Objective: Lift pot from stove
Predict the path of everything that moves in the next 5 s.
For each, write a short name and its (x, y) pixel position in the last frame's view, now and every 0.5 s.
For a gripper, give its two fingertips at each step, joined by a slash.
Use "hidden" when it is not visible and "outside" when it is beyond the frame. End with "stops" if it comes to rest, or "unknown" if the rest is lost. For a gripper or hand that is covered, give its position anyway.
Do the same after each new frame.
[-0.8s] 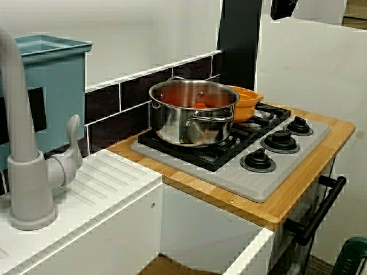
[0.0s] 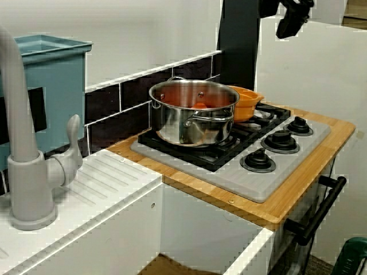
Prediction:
orange plastic pot: (234, 104) (234, 104) (234, 104) (234, 104) (234, 104) (234, 104) (234, 104) (234, 104) (233, 104) (232, 103) (228, 97)
black robot gripper: (263, 17)/(280, 37) (256, 35)/(274, 56) (250, 54)/(268, 74) (247, 65)/(265, 84) (245, 70)/(263, 89) (240, 78)/(257, 97) (236, 85)/(252, 103) (235, 90)/(250, 108) (233, 94)/(246, 112) (232, 97)/(243, 113) (233, 97)/(241, 108)

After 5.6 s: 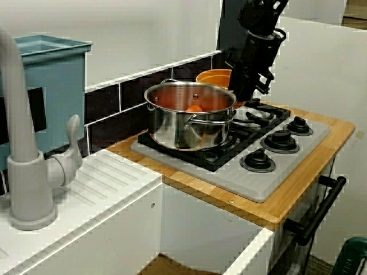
orange plastic pot: (222, 90) (234, 59) (245, 29) (243, 21) (243, 14) (248, 8) (252, 2) (255, 1) (257, 0) hidden hidden
black robot gripper: (235, 97)/(239, 101) (245, 67)/(250, 72) (256, 37)/(261, 42) (254, 30)/(258, 35) (254, 21)/(258, 25) (258, 11)/(262, 15) (262, 0)/(266, 4) outside outside outside outside

